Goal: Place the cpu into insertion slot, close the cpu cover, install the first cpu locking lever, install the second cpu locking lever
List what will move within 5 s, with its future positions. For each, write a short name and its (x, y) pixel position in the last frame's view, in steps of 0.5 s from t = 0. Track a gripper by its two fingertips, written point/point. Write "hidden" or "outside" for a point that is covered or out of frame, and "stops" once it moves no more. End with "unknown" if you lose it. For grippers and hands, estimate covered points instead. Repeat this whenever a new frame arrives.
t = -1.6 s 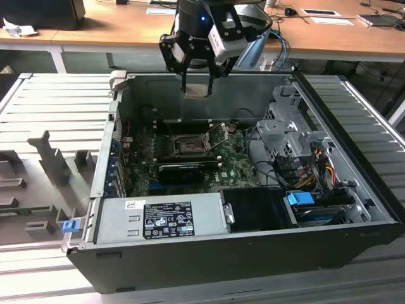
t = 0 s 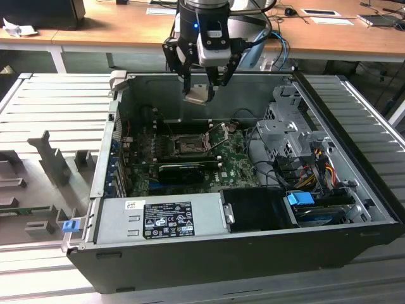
square silver CPU: (198, 96) (198, 100) (197, 104) (197, 105) (194, 106) (195, 106) (195, 107) stops
gripper: (215, 104)/(194, 98) (215, 108)/(195, 100) (214, 113)/(194, 105) (214, 115)/(195, 106) (210, 115)/(192, 107) (210, 116)/(192, 107) (209, 118)/(193, 108) (209, 119)/(194, 108) stops

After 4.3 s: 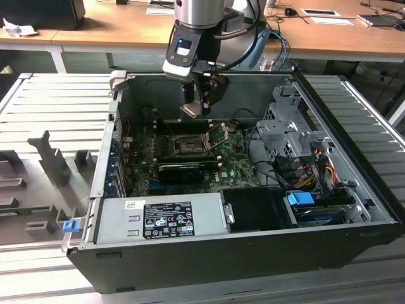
square silver CPU: (196, 109) (196, 109) (196, 110) (196, 110) (196, 111) (196, 114) (196, 116) (196, 118) (196, 121) (196, 121) (196, 124)
gripper: (209, 120)/(195, 109) (209, 122)/(196, 109) (209, 122)/(197, 110) (209, 123)/(197, 110) (208, 124)/(198, 111) (208, 125)/(199, 112) (207, 127)/(200, 113) (206, 132)/(200, 118) (206, 134)/(201, 120) (206, 135)/(202, 121) (205, 138)/(201, 124)

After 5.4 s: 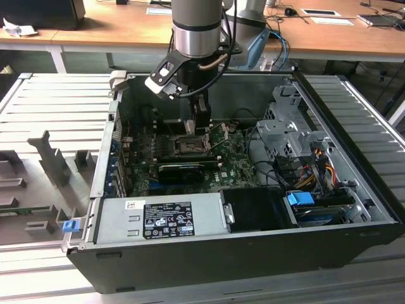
square silver CPU: (196, 127) (195, 129) (194, 131) (194, 134) (194, 135) (194, 137) stops
gripper: (205, 141)/(201, 126) (204, 142)/(201, 128) (204, 144)/(200, 130) (203, 147)/(200, 133) (202, 150)/(200, 135) stops

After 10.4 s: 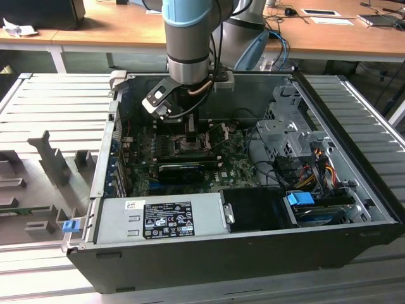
gripper: (196, 147)/(196, 147) (196, 146)/(196, 146) (196, 146)/(196, 145) (197, 145)/(197, 145) (198, 141)/(198, 141) (201, 140)/(201, 140) (201, 137)/(201, 137) (205, 137)/(205, 137) (206, 135)/(206, 135) (208, 134)/(208, 134) (208, 133)/(208, 133)

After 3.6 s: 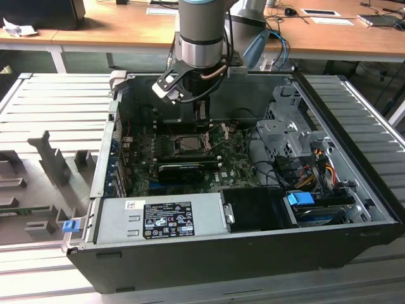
gripper: (205, 137)/(205, 137) (206, 135)/(206, 134) (208, 134)/(208, 134) (209, 133)/(209, 133) (215, 133)/(215, 133) (219, 133)/(219, 133) (222, 133)/(222, 133) (225, 133)/(225, 133) (228, 133)/(228, 133) (230, 133)/(230, 133) (232, 133)/(232, 133)

